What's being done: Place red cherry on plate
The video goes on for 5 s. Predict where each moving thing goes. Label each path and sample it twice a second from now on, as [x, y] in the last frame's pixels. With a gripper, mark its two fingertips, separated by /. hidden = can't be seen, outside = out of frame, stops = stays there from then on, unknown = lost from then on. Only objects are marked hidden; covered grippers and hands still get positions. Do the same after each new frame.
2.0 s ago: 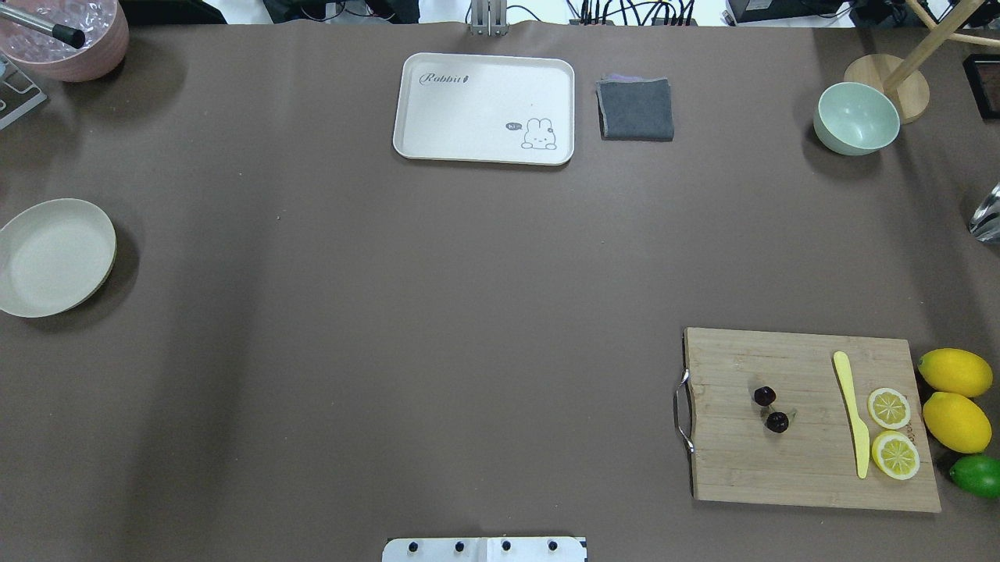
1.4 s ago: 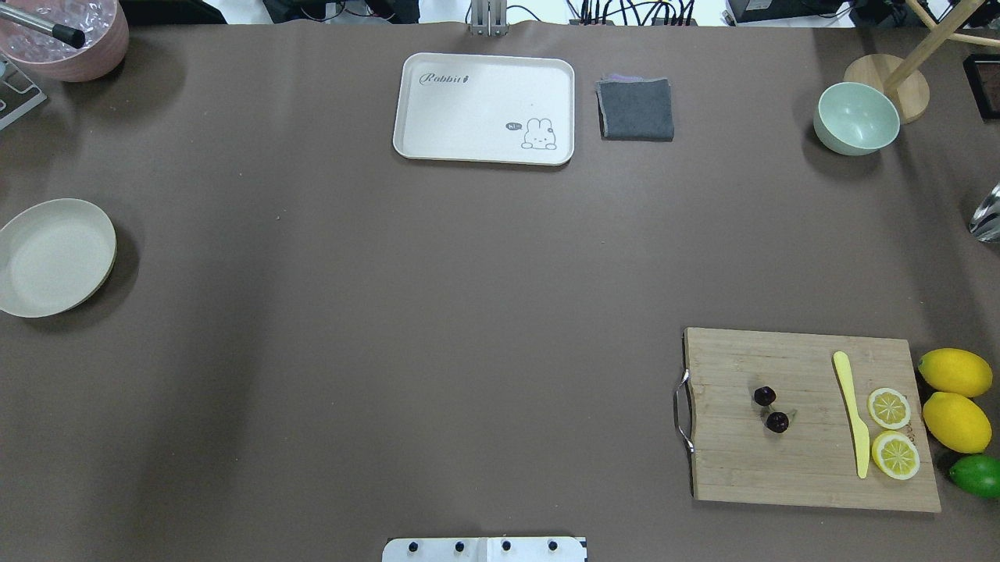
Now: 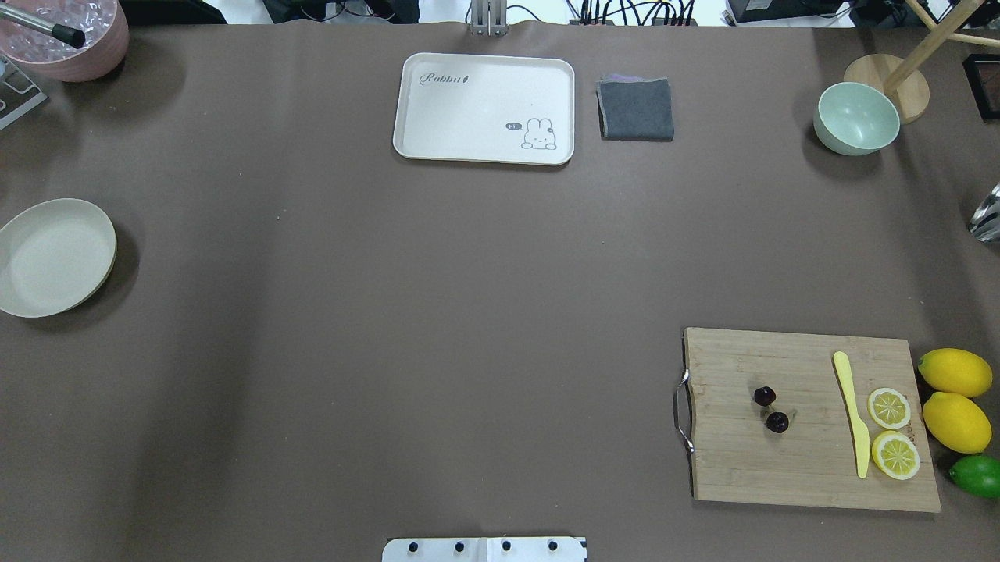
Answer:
round cream plate: [53, 258] [53, 258] [53, 258] [53, 258] [53, 258] [55, 263] [59, 247] [103, 199] [197, 144] [345, 213] [455, 275]
robot's left gripper: outside outside outside outside outside/[6, 266] outside/[6, 271] outside [3, 165]/[6, 165] [137, 149]/[139, 148] [329, 240]/[331, 239] [410, 296]/[412, 295]

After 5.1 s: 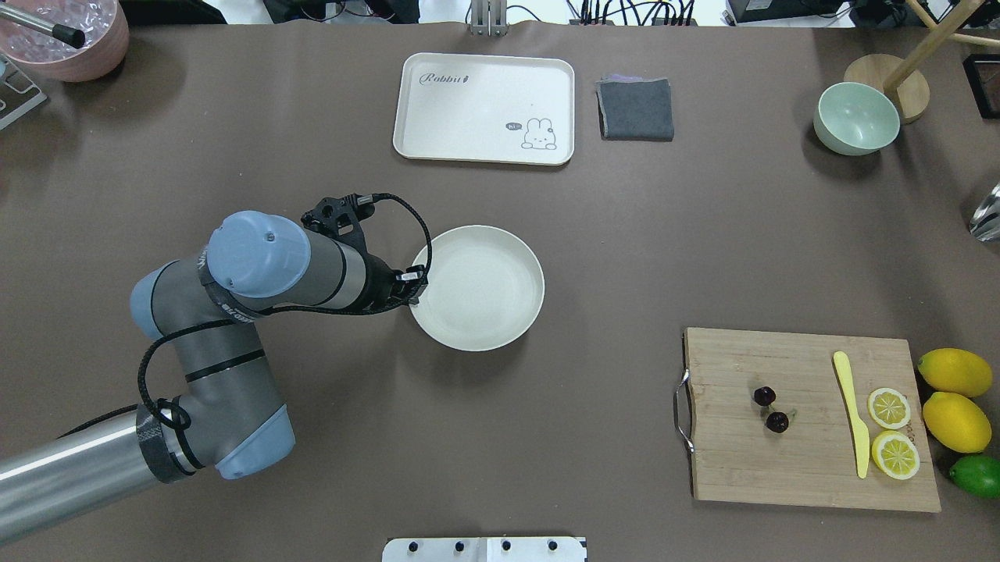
pair of dark red cherries: [772, 409] [772, 409] [772, 409] [772, 409] [772, 409] [772, 409] [772, 409] [772, 408] [750, 387] [670, 336] [590, 305]
robot's left gripper: [410, 298]/[413, 297] [391, 288]/[423, 278] [333, 214]/[387, 203] [278, 165]/[334, 156] [235, 160]/[292, 160] [224, 168]/[280, 169] [219, 171]/[276, 172] [220, 171]/[277, 172] [218, 169]/[274, 169] [149, 153]/[207, 155] [20, 166]/[84, 164]
robot's right gripper: outside [961, 193]/outside [846, 260]/[907, 275] [736, 343]/[794, 352] [713, 390]/[770, 387] [728, 399]/[783, 390] [733, 400]/[777, 393] [751, 391]/[763, 390] [746, 377]/[758, 376] [648, 306]/[662, 306] [533, 266]/[547, 265]

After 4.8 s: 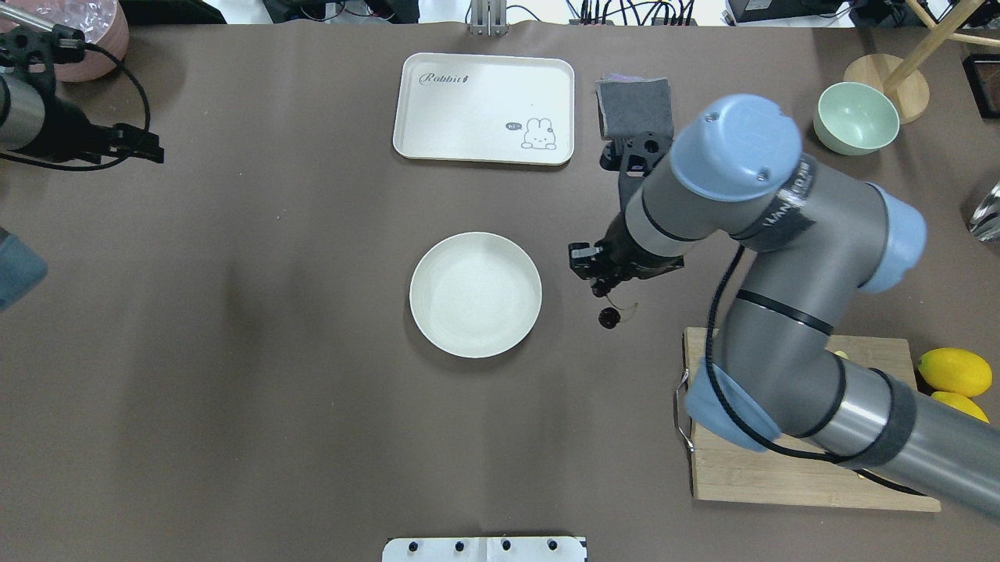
pair of dark red cherries: [606, 304] [562, 306] [517, 307] [480, 308] stops
robot's left gripper: [67, 160]/[128, 159] outside/[0, 173] outside outside outside outside outside outside outside outside outside
robot's right gripper: [569, 275]/[583, 275] [485, 265]/[499, 264] [462, 284]/[482, 283] [505, 242]/[570, 239] [754, 197]/[823, 188] [990, 197]/outside outside outside outside outside outside

